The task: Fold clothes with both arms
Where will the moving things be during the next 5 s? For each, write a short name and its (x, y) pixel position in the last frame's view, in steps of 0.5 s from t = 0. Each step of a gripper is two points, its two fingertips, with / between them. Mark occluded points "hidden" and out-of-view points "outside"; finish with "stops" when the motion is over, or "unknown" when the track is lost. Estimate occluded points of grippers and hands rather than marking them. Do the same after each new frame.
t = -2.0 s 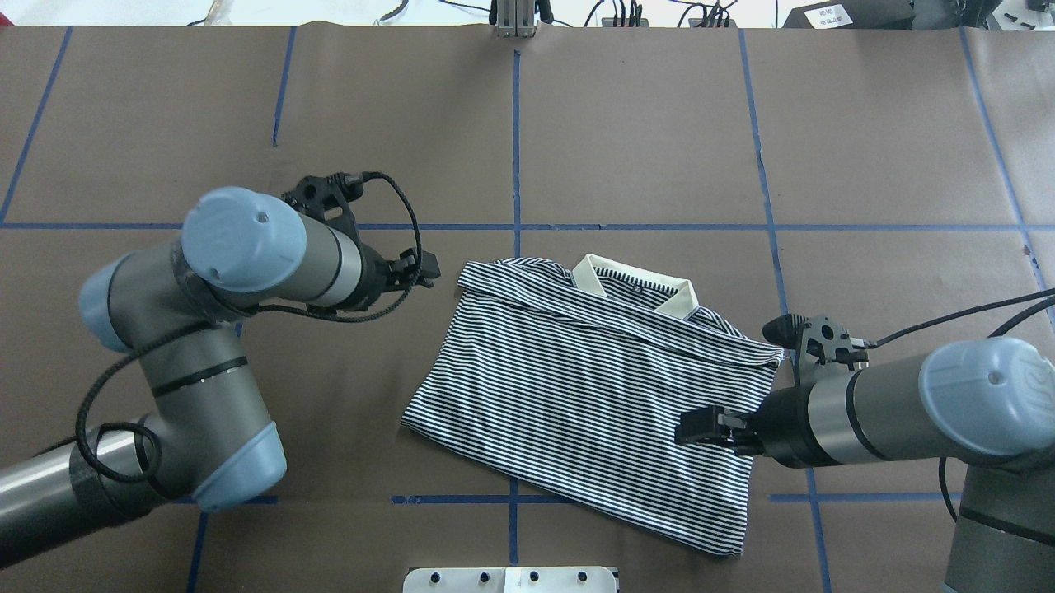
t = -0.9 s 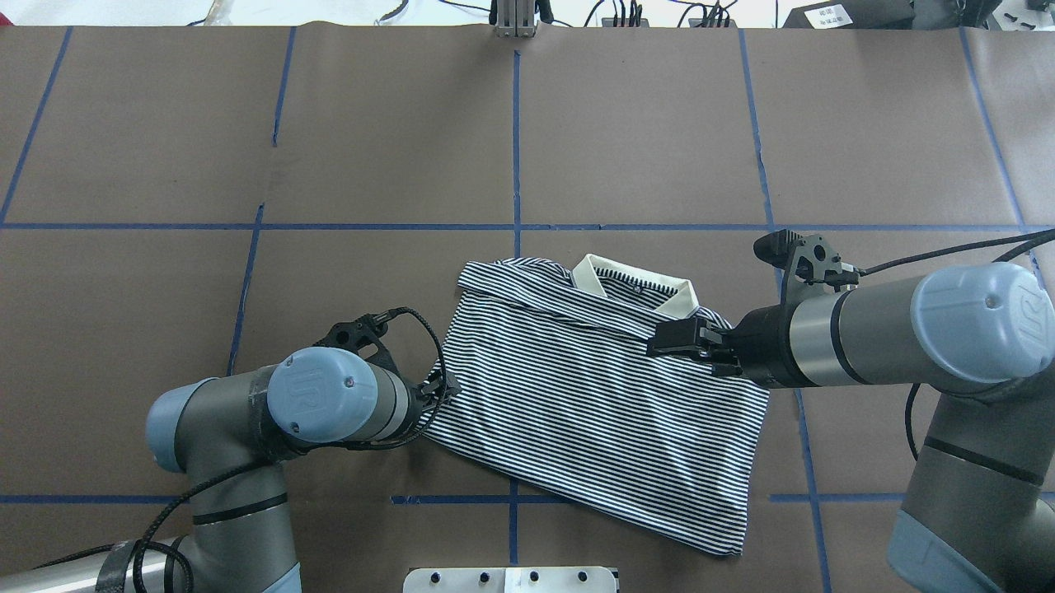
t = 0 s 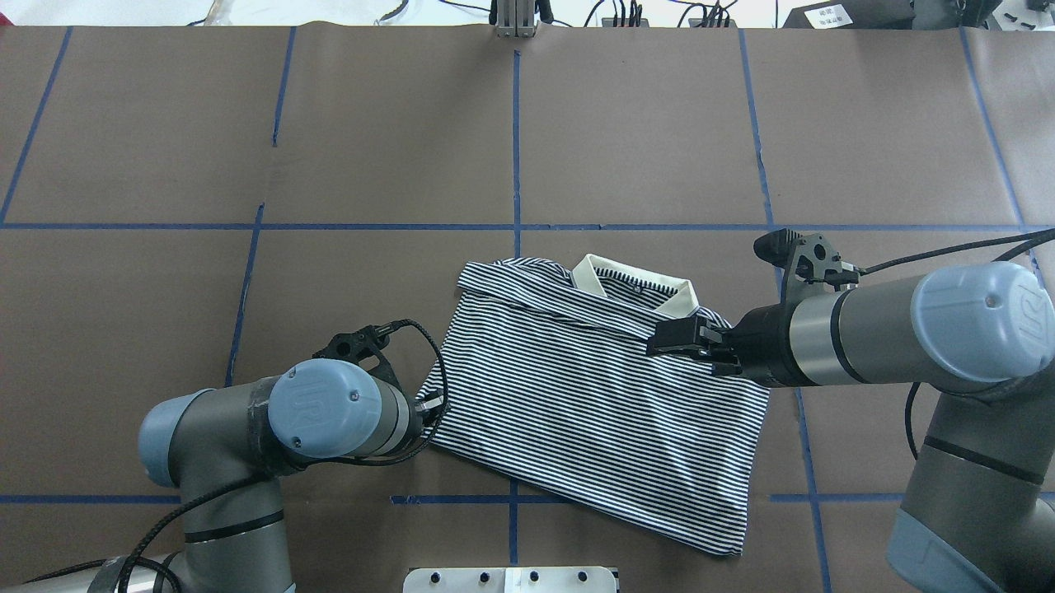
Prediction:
striped polo shirt: (595, 397) (588, 393) (537, 367) (482, 307) (472, 299) stops
robot's left gripper: (416, 428)/(422, 425) (406, 398)/(406, 398) (363, 287)/(364, 287) (380, 157)/(381, 156) (389, 127)/(404, 121) (358, 129)/(414, 115) (316, 153)/(380, 144) (305, 172)/(372, 163) stops
robot's right gripper: (648, 347)/(708, 366) (651, 347)/(710, 365) (654, 348)/(713, 366) (654, 346)/(713, 365) (655, 345)/(714, 363) (645, 339)/(706, 354) (566, 335)/(633, 340) (497, 378)/(560, 366) (515, 398)/(575, 382) (537, 410)/(595, 393) (541, 417)/(600, 399)

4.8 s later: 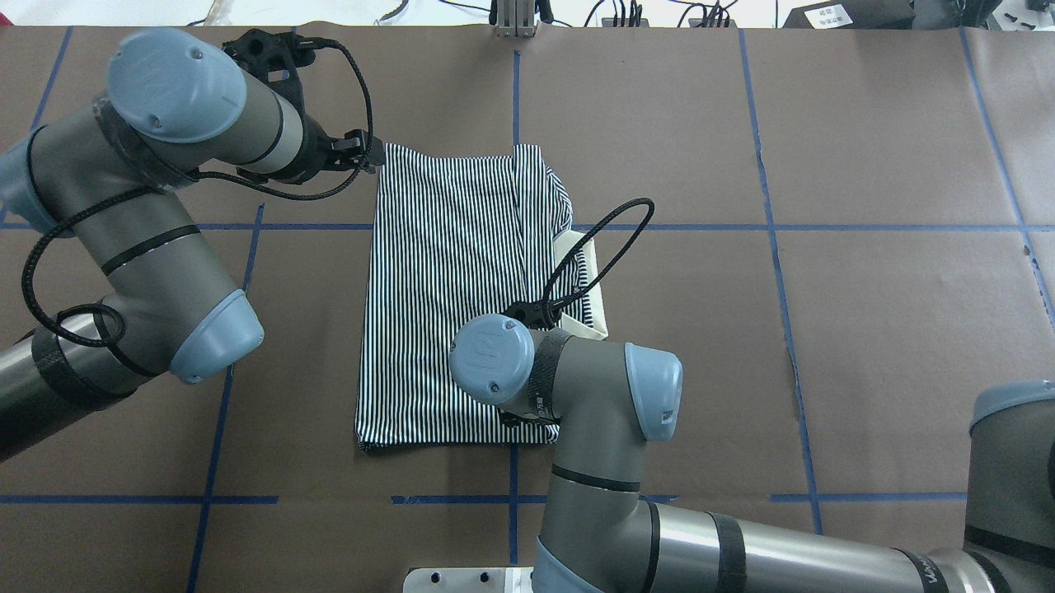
robot's right gripper: (540, 416)/(599, 398) (546, 418)/(605, 400) (563, 408)/(622, 390) (616, 400)/(676, 380) (594, 382)/(656, 362) (528, 353)/(585, 335) (535, 349)/(562, 340) (533, 363)/(559, 353) stops

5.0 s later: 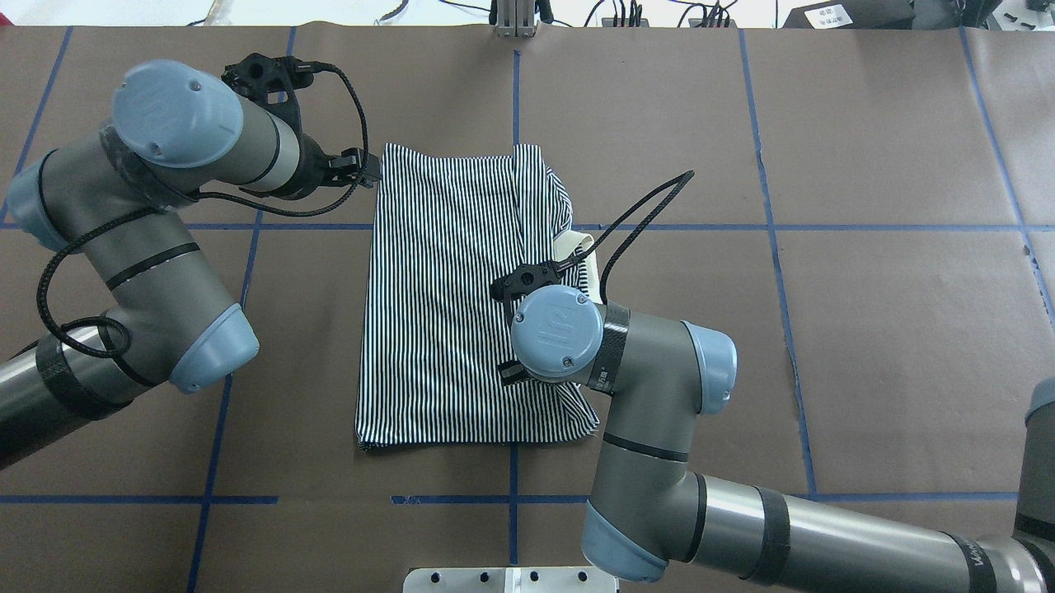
robot's right gripper: (539, 368)/(558, 361) (538, 371)/(555, 364) (541, 372)/(556, 366) (545, 372)/(554, 368) (559, 356)/(560, 356) (584, 359)/(585, 358) (594, 363)/(596, 362) (575, 358)/(615, 344) (545, 310)/(603, 291) (540, 300)/(596, 280) (552, 305)/(607, 286)

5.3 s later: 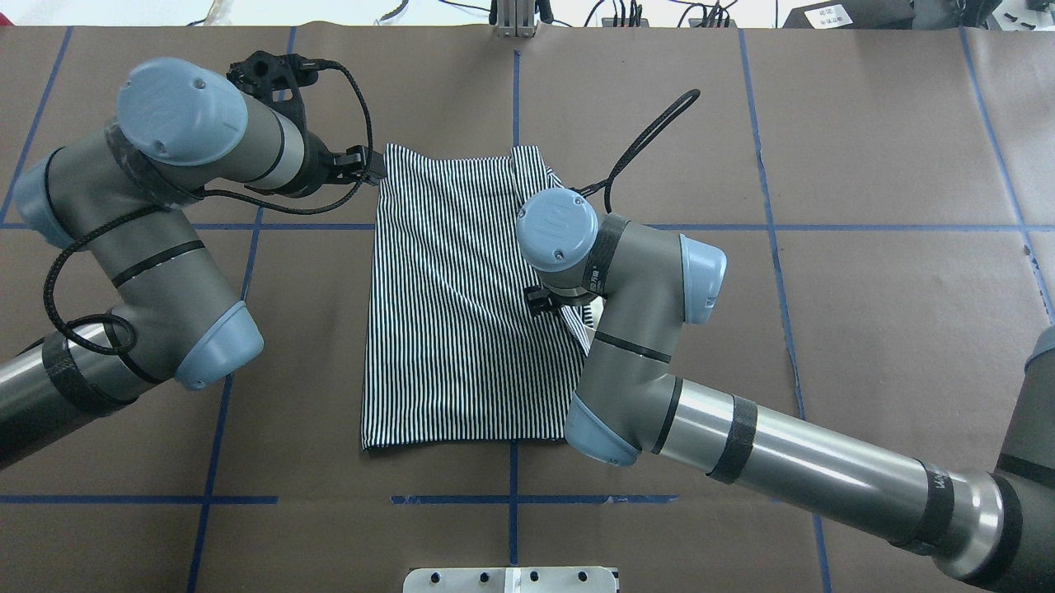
robot's right gripper: (555, 307)/(610, 287) (566, 296)/(622, 276) (625, 286)/(680, 264) (623, 246)/(679, 223) (538, 204)/(593, 185) (522, 215)/(575, 197) (526, 228)/(578, 208) (535, 220)/(587, 200) (553, 212)/(604, 193) (621, 188)/(673, 164) (613, 167)/(667, 143)

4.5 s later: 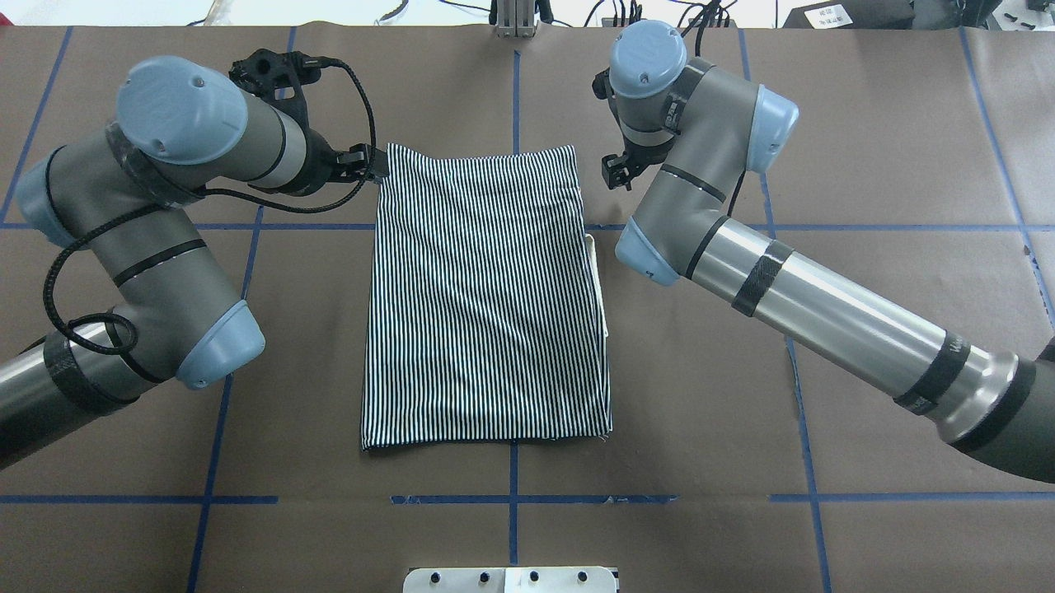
robot's left gripper: (314, 185)/(377, 176) (317, 189)/(381, 179) (352, 278)/(412, 250) (360, 393)/(418, 356) (348, 433)/(403, 394) (350, 459)/(404, 420) (346, 460)/(393, 426) (358, 453)/(386, 433) (372, 441)/(373, 440) (380, 429)/(383, 428) (380, 422)/(382, 421)
robot's right gripper: (626, 186)/(677, 161) (608, 167)/(663, 145) (604, 207)/(666, 200) (592, 242)/(657, 243) (588, 246)/(653, 247) (588, 246)/(652, 247) (587, 246)/(652, 247) (588, 246)/(653, 247) (589, 245)/(654, 247) (586, 246)/(651, 250) (550, 299)/(613, 324)

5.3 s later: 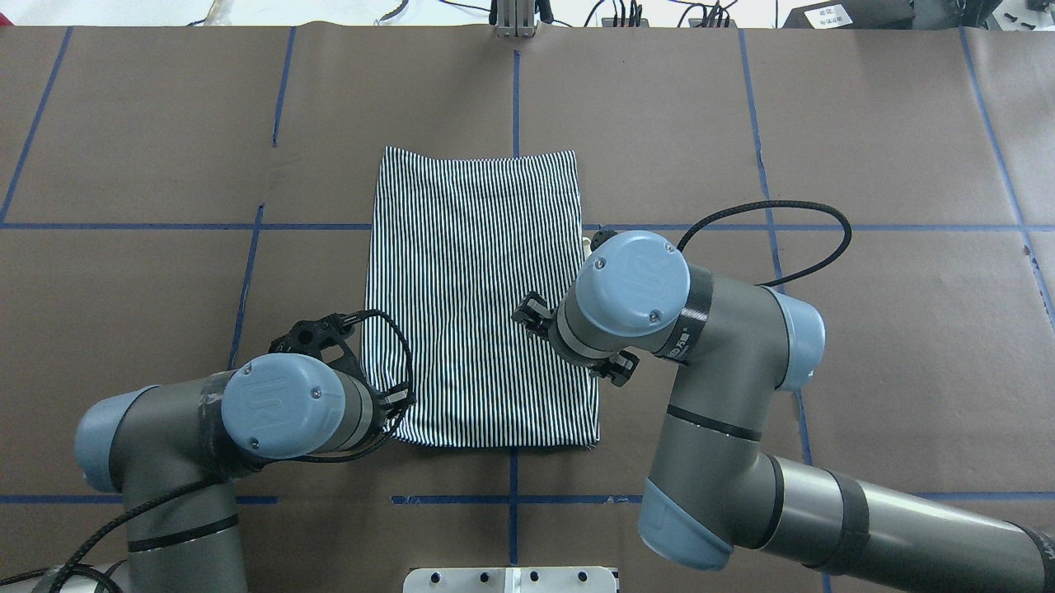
robot's right gripper: (534, 332)/(591, 368) (524, 377)/(573, 421) (527, 395)/(575, 439) (522, 402)/(569, 445) (524, 404)/(570, 446) (524, 405)/(569, 446) (531, 412)/(563, 440) (542, 421)/(545, 423) (542, 417)/(545, 419) (529, 405)/(560, 431) (523, 397)/(570, 439)

